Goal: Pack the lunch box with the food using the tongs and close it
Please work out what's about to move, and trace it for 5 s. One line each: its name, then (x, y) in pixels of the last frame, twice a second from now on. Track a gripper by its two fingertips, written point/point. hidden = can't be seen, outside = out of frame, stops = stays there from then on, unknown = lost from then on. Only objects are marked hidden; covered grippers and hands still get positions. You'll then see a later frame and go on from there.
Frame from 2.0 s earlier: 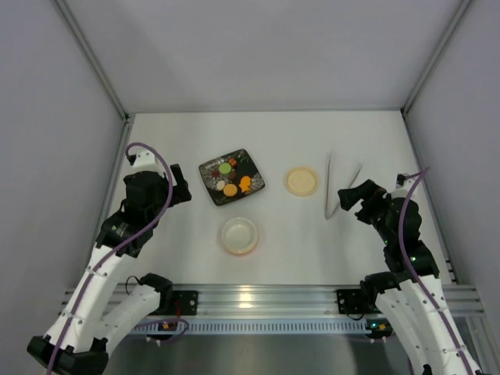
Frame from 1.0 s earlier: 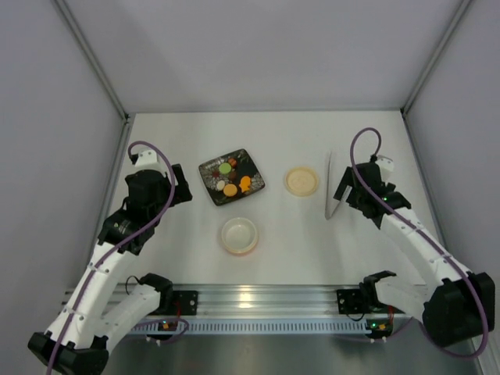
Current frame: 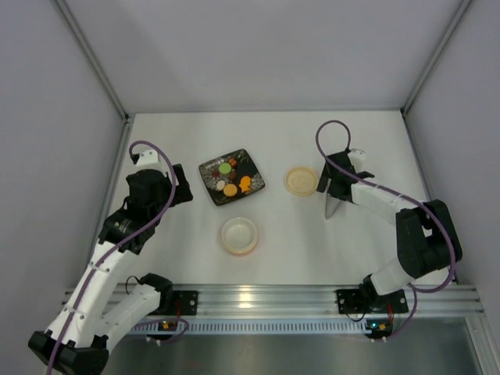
metal tongs: (338, 186) (338, 186) (339, 182) (342, 176) (335, 175) (307, 181) (268, 187) (258, 192) (255, 195) stops
robot's left gripper: (158, 190)/(187, 184) (158, 190)/(187, 184) (160, 190)/(189, 184) (160, 196)/(188, 190) (162, 202)/(190, 196) stops
robot's right gripper: (325, 189)/(350, 197) (323, 190)/(345, 197) (327, 189)/(339, 193) (332, 181)/(342, 185) (336, 182)/(345, 184) (306, 185)/(314, 185) (262, 193)/(271, 191) (254, 200)/(264, 197) (252, 203)/(264, 200) (250, 203)/(261, 200) (251, 203)/(259, 201)

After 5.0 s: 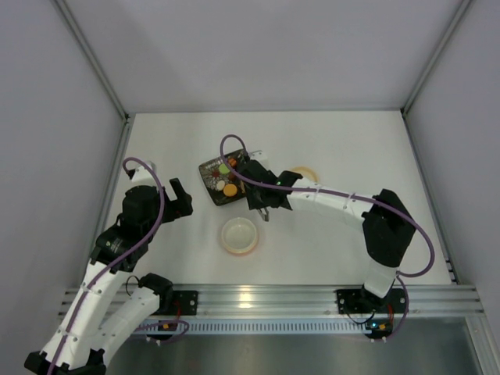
metal tongs: (253, 197) (255, 191) (246, 214) (251, 247) (255, 249) (252, 233) (245, 192) (241, 174) (244, 171) stops
orange fish-shaped food: (245, 184) (245, 180) (231, 192) (232, 227) (235, 233) stops
robot's right gripper: (251, 203)/(259, 201) (252, 197)/(260, 195) (245, 220)/(253, 217) (251, 255)/(258, 250) (253, 256)/(264, 250) (248, 241)/(262, 234) (243, 195)/(254, 191) (240, 183)/(249, 181) (243, 183)/(251, 180) (242, 182)/(248, 181) (247, 179)/(252, 178)

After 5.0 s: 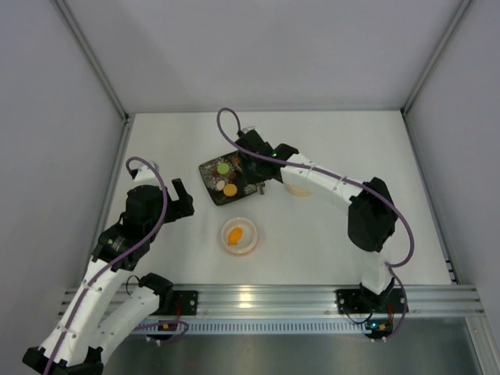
metal tongs: (247, 172) (260, 195) (260, 235) (264, 241) (265, 245) (267, 247) (260, 217) (243, 190) stops
red-brown striped meat piece: (237, 162) (244, 176) (239, 212) (242, 217) (244, 221) (245, 227) stops
robot's right gripper: (247, 179)/(252, 178) (257, 203)/(262, 202) (262, 241)/(267, 238) (265, 245)/(270, 243) (266, 250)/(271, 248) (263, 253)/(272, 249) (256, 219)/(267, 215) (234, 190)/(244, 187) (238, 192)/(247, 189) (240, 194)/(249, 191) (242, 193)/(248, 191)

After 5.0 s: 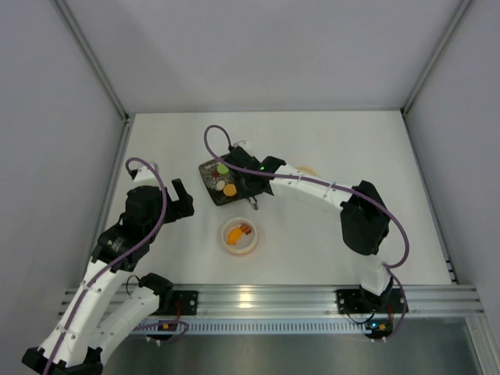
metal tongs: (241, 187) (249, 191) (259, 220) (263, 248) (263, 251) (264, 251) (259, 225) (244, 199) (231, 191) (233, 194) (233, 195)
dark brown oval food: hidden hidden (239, 201) (238, 228) (240, 232) (247, 238) stops
robot's right gripper: (242, 193)/(248, 191) (252, 188)/(258, 186) (257, 226)/(263, 223) (261, 255)/(266, 251) (262, 257)/(268, 253) (262, 259)/(270, 254) (256, 235)/(267, 229) (227, 199)/(236, 195) (230, 202)/(239, 198) (233, 202)/(241, 198) (234, 201)/(240, 198)

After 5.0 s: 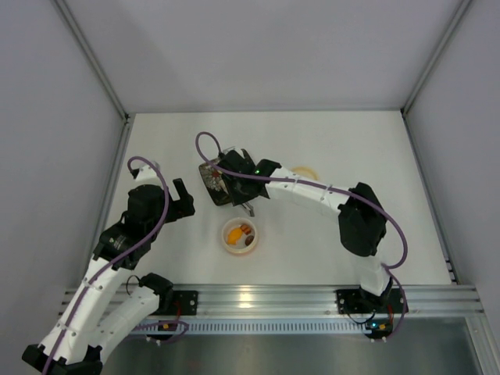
metal tongs: (233, 195) (238, 184) (261, 214) (262, 239) (260, 245) (260, 243) (255, 202) (245, 199) (245, 199) (245, 200) (250, 194)
small white food piece: (222, 184) (226, 172) (238, 197) (236, 222) (234, 228) (241, 241) stops
round orange cookie: hidden (232, 190) (232, 190) (232, 190) (232, 190) (232, 190) (232, 190) (232, 190) (232, 190) (234, 189) (238, 181)
robot's right gripper: (234, 201)/(240, 198) (238, 192)/(244, 190) (260, 218)/(265, 215) (261, 245)/(266, 242) (258, 251)/(265, 247) (257, 254)/(267, 248) (251, 205)/(262, 200) (242, 209)/(253, 204) (243, 207)/(254, 202) (245, 208)/(252, 205) (248, 197)/(256, 194)

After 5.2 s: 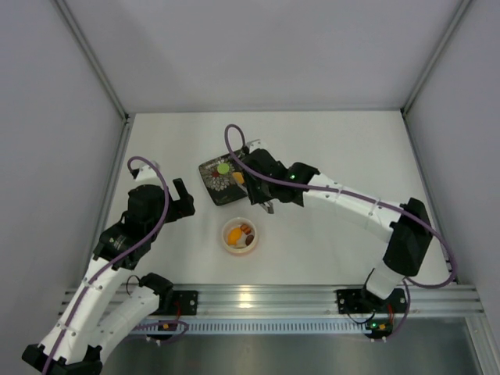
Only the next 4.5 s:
metal tongs: (252, 191) (259, 231) (263, 247) (259, 235) (247, 202) (234, 171) (233, 171) (233, 173) (236, 176) (247, 176)
round orange cookie: (239, 177) (236, 214) (239, 229) (243, 234) stops
round green cookie: (223, 168) (223, 168) (223, 168) hidden hidden hidden hidden hidden hidden (235, 166)
robot's right gripper: (250, 196)/(258, 193) (258, 236)/(265, 232) (266, 256)/(273, 252) (264, 258)/(275, 251) (256, 235)/(270, 228) (229, 183)/(242, 178) (228, 179)/(240, 175) (230, 183)/(240, 180) (233, 185)/(240, 183) (245, 181)/(251, 179)

